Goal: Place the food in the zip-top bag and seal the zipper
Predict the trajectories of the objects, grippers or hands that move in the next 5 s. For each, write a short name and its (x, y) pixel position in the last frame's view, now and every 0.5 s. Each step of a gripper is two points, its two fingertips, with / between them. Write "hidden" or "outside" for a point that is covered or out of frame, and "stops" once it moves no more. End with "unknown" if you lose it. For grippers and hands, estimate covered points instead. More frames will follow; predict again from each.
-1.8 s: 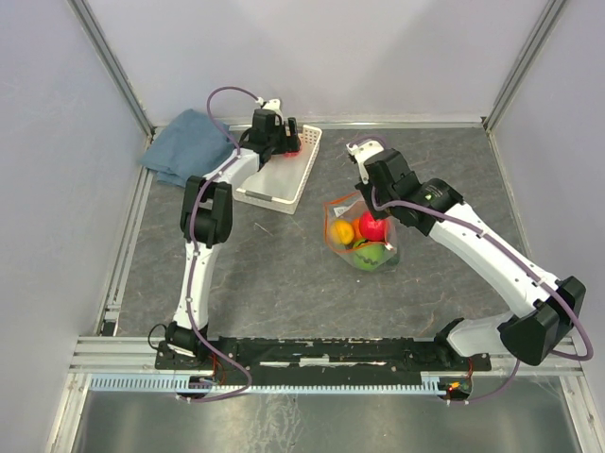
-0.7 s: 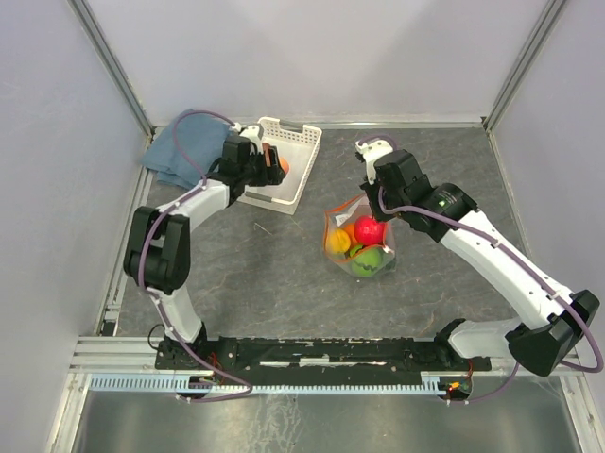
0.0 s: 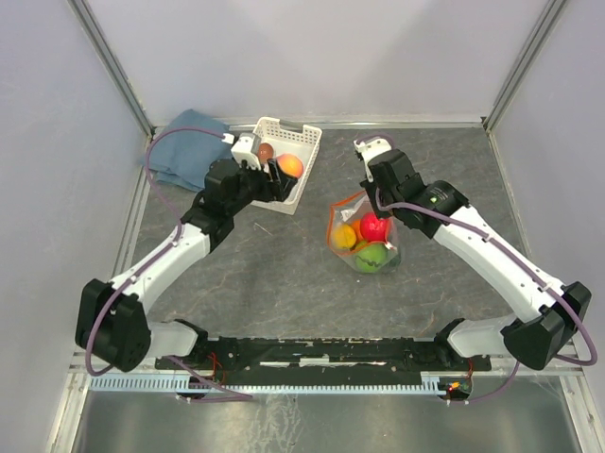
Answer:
clear zip-top bag with orange zipper: (364, 232) (365, 231) (364, 230) (361, 229) (361, 228) (360, 230) (358, 231) (357, 225) (354, 225) (355, 227) (359, 230)
peach: (289, 167) (322, 199) (343, 218) (350, 217) (347, 233) (353, 240) (354, 242) (349, 236) (343, 235) (345, 239) (351, 244)
green toy watermelon: (371, 257) (371, 256) (369, 254) (364, 253) (365, 252) (367, 253) (367, 254) (357, 249) (349, 250) (356, 251) (365, 253)
yellow-orange fruit: (343, 237) (343, 235) (344, 236) (344, 238) hidden (339, 236) (337, 235) (334, 223) (330, 223) (332, 228) (336, 235)
robot's left gripper: (274, 176)/(296, 179) (307, 200)/(328, 212) (328, 216)/(347, 233) (336, 214)/(356, 230) (330, 216)/(353, 233) (318, 212)/(344, 225) (319, 215)/(332, 219) (330, 205)/(330, 205) (326, 201)/(326, 201) (317, 201)/(330, 204) (276, 181)/(302, 181)

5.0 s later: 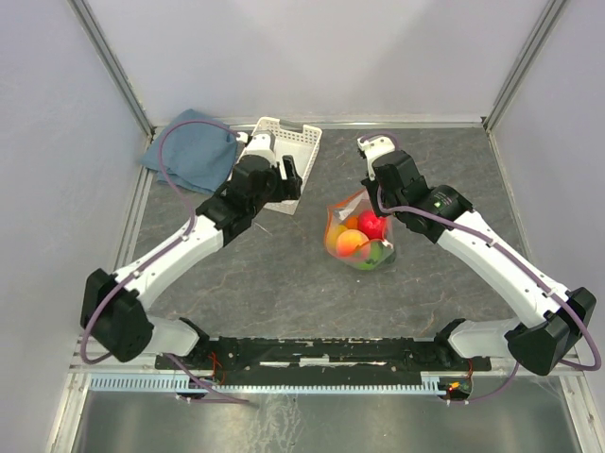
small brown fruit: hidden hidden hidden hidden hidden hidden hidden (288, 178) (322, 207) (332, 211) (342, 214)
robot's left gripper: (273, 180)/(299, 179) (257, 154)/(286, 159) (258, 142)/(279, 157) (256, 151)/(272, 166) (262, 149)/(277, 160) (265, 157)/(280, 166) (267, 153)/(285, 160) (278, 174)/(296, 179) (322, 203)/(337, 215) (345, 220)/(360, 234) (346, 209)/(364, 221)
robot's right gripper: (378, 197)/(378, 197) (375, 199)/(375, 199) (371, 199)/(371, 199) (370, 200)/(370, 200) (370, 200)/(370, 200) (370, 200)/(370, 200) (370, 200)/(370, 200) (368, 201)/(368, 201) (364, 203)/(364, 203) stops

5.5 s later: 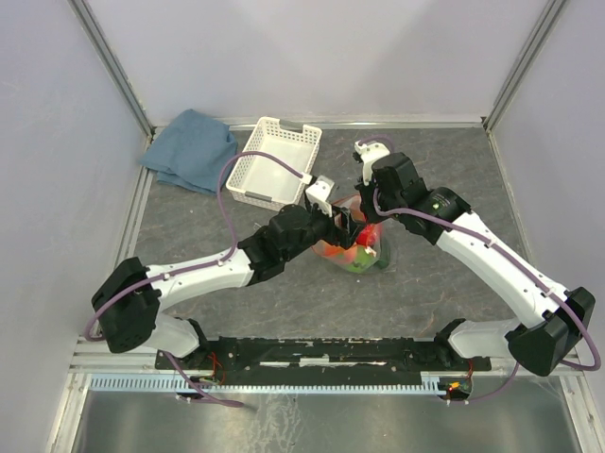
clear zip-top bag with orange zipper: (354, 235) (353, 235) (352, 236) (333, 236) (315, 237) (310, 237) (309, 238) (315, 242) (312, 245) (311, 249) (310, 252)
peach: (340, 249) (340, 250) (339, 250) (322, 249) (305, 247) (302, 246) (303, 245) (305, 248) (303, 253) (300, 256) (295, 260)
small brown fruit: (352, 218) (346, 221) (340, 224) (322, 224) (303, 225) (297, 226) (297, 226) (302, 231) hidden hidden hidden
red apple: (365, 233) (364, 232) (363, 230) (345, 233) (327, 235) (321, 236) (320, 236) (326, 238) (322, 239) stops
green toy watermelon: (359, 258) (360, 258) (359, 259) (337, 262) (314, 266) (310, 267) (309, 267) (322, 270) stops
yellow-orange fruit: hidden hidden (327, 240) (307, 241) (288, 243) (285, 247) (285, 247) (290, 261) (287, 266) (286, 268) (287, 271)
robot's left gripper: (342, 209)/(365, 222) (311, 206)/(336, 216) (314, 229)/(320, 231) (303, 226)/(303, 226) (284, 225)/(284, 225) (282, 225)/(282, 225) (278, 223)/(278, 223) (267, 221)/(267, 221) (257, 215)/(279, 218) (309, 228)/(329, 243) (329, 240)/(329, 240)
robot's right gripper: (362, 207)/(362, 207) (362, 207)/(362, 207) (362, 208)/(362, 208) (354, 206)/(360, 203) (349, 229)/(365, 217) (344, 259)/(355, 242) (339, 252)/(339, 252) (342, 240)/(342, 240) (339, 244)/(339, 244) stops

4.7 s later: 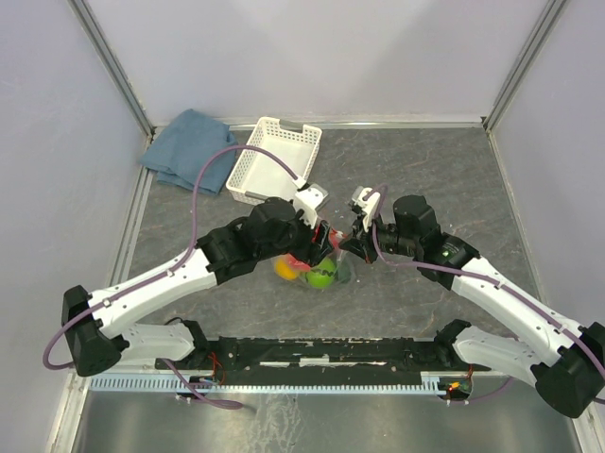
clear zip-top bag with orange zipper: (312, 251) (309, 253) (310, 257) (310, 258) (310, 259) (310, 259) (309, 260) (309, 261) (308, 261) (306, 263) (303, 265)
peach: (299, 257) (293, 261) (292, 266) (289, 267) (288, 266) (288, 267) (288, 268) (290, 270) stops
red apple: (323, 243) (319, 243) (319, 247) (317, 247) (315, 246) (315, 248) (315, 249) (315, 251) stops
yellow-orange fruit: (286, 268) (288, 273) (290, 282) (287, 283) stops
robot's left gripper: (317, 235)/(333, 248) (324, 242)/(324, 242) (319, 240)/(319, 240) (316, 239)/(316, 239) (315, 238)/(315, 238) (316, 240)/(316, 240) (319, 244)/(319, 244) (310, 237)/(317, 247) (322, 225)/(331, 252) (325, 222)/(328, 244) (333, 241)/(333, 245)
robot's right gripper: (339, 245)/(339, 245) (339, 251)/(344, 240) (339, 262)/(346, 250) (338, 266)/(341, 262) (340, 254)/(347, 240) (327, 244)/(333, 225) (322, 244)/(323, 237) (325, 243)/(325, 243) (327, 245)/(327, 245) stops

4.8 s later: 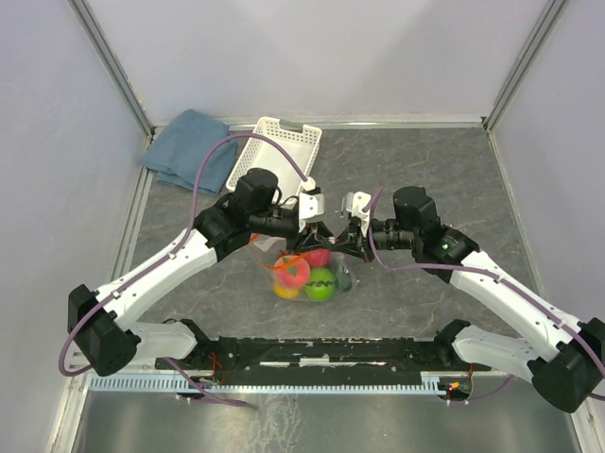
clear zip-top bag with orange zipper: (303, 264) (303, 265) (304, 265) (304, 264) (303, 264) (303, 270) (304, 269) (317, 262) (334, 251) (353, 230) (386, 208)
peach: (292, 272) (292, 274) (295, 271) (294, 268) (292, 266) (295, 272) (295, 270) (306, 261) (324, 248) (348, 217) (381, 203)
red apple: (317, 255) (315, 254) (315, 253) (314, 251) (312, 250) (314, 257) (313, 254) (327, 249) (345, 238) (372, 232) hidden
green toy watermelon: (320, 284) (320, 282) (324, 281) (323, 280) (320, 280) (322, 287) (322, 282) (335, 276) (351, 267) (356, 254) (398, 236)
yellow-orange fruit: (286, 287) (287, 288) (291, 288) (290, 287) (287, 286) (288, 294) (290, 291) (301, 282) (316, 268) (331, 238) (378, 218)
robot's left gripper: (333, 237)/(333, 246) (331, 241)/(331, 243) (314, 239)/(315, 241) (296, 243)/(296, 244) (298, 243)/(298, 244) (302, 249)/(303, 251) (302, 250)/(302, 251) (289, 243)/(289, 244) (282, 233)/(283, 234) (248, 213)/(265, 225) (197, 204)/(229, 209)
robot's right gripper: (328, 248)/(328, 248) (328, 247)/(328, 247) (334, 241)/(334, 241) (346, 237)/(346, 237) (342, 248)/(347, 235) (324, 252)/(327, 231) (314, 249)/(314, 249) (333, 238)/(333, 238) (354, 231)/(354, 231) (378, 215)/(378, 215) (402, 202)/(402, 202)

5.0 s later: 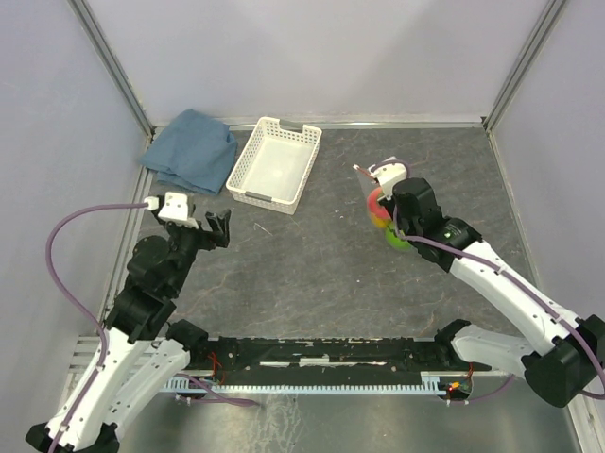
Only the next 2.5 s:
clear zip-top bag with orange zipper: (388, 208) (377, 223) stops
peach: (382, 203) (362, 220) stops
green toy watermelon: (400, 235) (380, 243) stops
robot's left gripper: (196, 204)/(228, 209) (167, 215)/(203, 213) (151, 223)/(185, 219) (152, 224)/(186, 221) stops
robot's right gripper: (402, 202)/(402, 202) (365, 243)/(373, 238) (375, 238)/(404, 223) (424, 239)/(460, 240) (428, 236)/(464, 240) (428, 235)/(464, 240)

